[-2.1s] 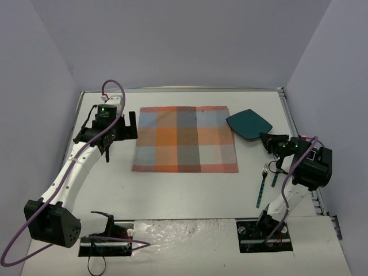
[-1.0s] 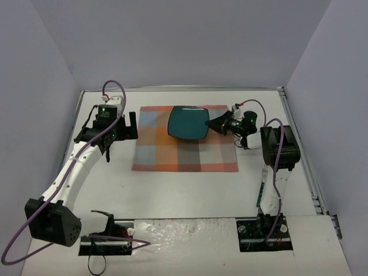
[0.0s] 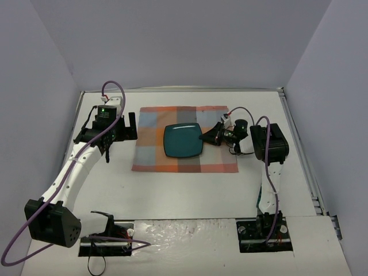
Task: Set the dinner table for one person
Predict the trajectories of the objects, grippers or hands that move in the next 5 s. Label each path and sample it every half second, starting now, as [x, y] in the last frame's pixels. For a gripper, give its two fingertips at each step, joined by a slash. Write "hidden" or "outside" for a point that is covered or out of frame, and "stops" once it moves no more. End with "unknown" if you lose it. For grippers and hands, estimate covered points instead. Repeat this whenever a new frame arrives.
dark green mug: hidden hidden hidden hidden [98, 139] [98, 139] [99, 139] [104, 131] [126, 124] [144, 130] [148, 131]
robot's left gripper: [113, 134]/[135, 133] [113, 134]/[135, 133] [112, 134]/[135, 133] [111, 134]/[133, 132] [89, 135]/[112, 128] [76, 138]/[95, 131] [84, 134]/[93, 131] [90, 130]/[92, 130] [113, 121]/[114, 121] [133, 126]/[135, 126] [136, 127]/[138, 127]
robot's right gripper: [199, 137]/[199, 138] [200, 139]/[200, 140] [200, 140]/[203, 142] [203, 134]/[210, 135] [220, 111]/[239, 110] [215, 127]/[234, 125] [214, 127]/[233, 125] [207, 132]/[225, 127] [172, 149]/[185, 133] [155, 146]/[167, 131] [154, 140]/[162, 130]

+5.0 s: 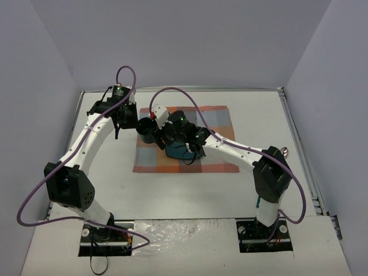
dark green mug: [148, 131] [152, 133] [174, 128] [212, 108] [216, 106] [218, 108] stops
robot's left gripper: [136, 127]/[138, 127] [137, 126]/[139, 126] [115, 120]/[132, 117] [103, 139]/[122, 133] [103, 138]/[121, 133] [104, 139]/[122, 133] [104, 139]/[122, 134] [104, 140]/[123, 134] stops
robot's right gripper: [154, 140]/[162, 130] [157, 137]/[159, 135] [184, 137]/[187, 135] [216, 113]/[219, 111] [221, 110]/[223, 109] [222, 113]/[225, 111] [223, 119]/[231, 114] [246, 110]/[264, 114] [257, 150]/[273, 160] [256, 157]/[272, 168] [257, 164]/[268, 171]

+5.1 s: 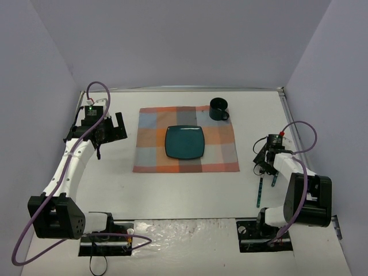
fork with teal handle: [261, 185] [256, 175] [252, 168] [250, 162] [251, 163] [233, 147] [192, 134] [153, 145] [149, 146] stops
robot's left gripper: [104, 140]/[125, 135] [104, 140]/[125, 135] [103, 140]/[125, 135] [103, 140]/[125, 135] [102, 139]/[124, 135] [101, 139]/[123, 134] [95, 138]/[118, 133] [90, 143]/[113, 137] stops
robot's right gripper: [258, 164]/[267, 170] [259, 162]/[263, 164] [252, 148]/[255, 150] [246, 148]/[258, 152] [248, 161]/[255, 163] [248, 158]/[250, 159] [183, 118]/[186, 118] [151, 143]/[153, 143] [147, 142]/[150, 143] [148, 146]/[150, 147] [144, 145]/[151, 146]

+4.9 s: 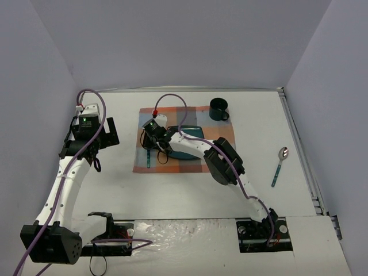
spoon with teal handle: [279, 167] [279, 167] [279, 167] [279, 167] [276, 164] [271, 159] [246, 146] [228, 143] [224, 145] stops
robot's left gripper: [90, 143]/[113, 138] [91, 143]/[115, 138] [95, 143]/[118, 139] stops
robot's right gripper: [145, 145]/[151, 146] [153, 133]/[167, 133] [234, 132]/[250, 139] [273, 155]/[284, 166] [274, 160]/[280, 166] [274, 159]/[276, 160] [248, 141]/[250, 141] [225, 141]/[227, 140] [221, 144]/[223, 144] stops

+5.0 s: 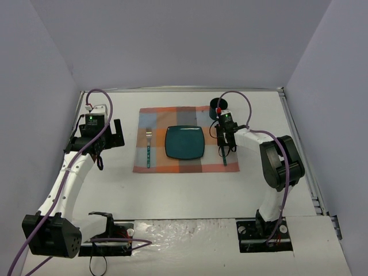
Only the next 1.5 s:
robot's left gripper: [97, 143]/[120, 140] [96, 143]/[119, 140] [94, 142]/[117, 138] [78, 138]/[104, 132]
robot's right gripper: [221, 143]/[223, 143] [218, 143]/[225, 142] [225, 118]/[247, 119] [274, 119]/[300, 130]

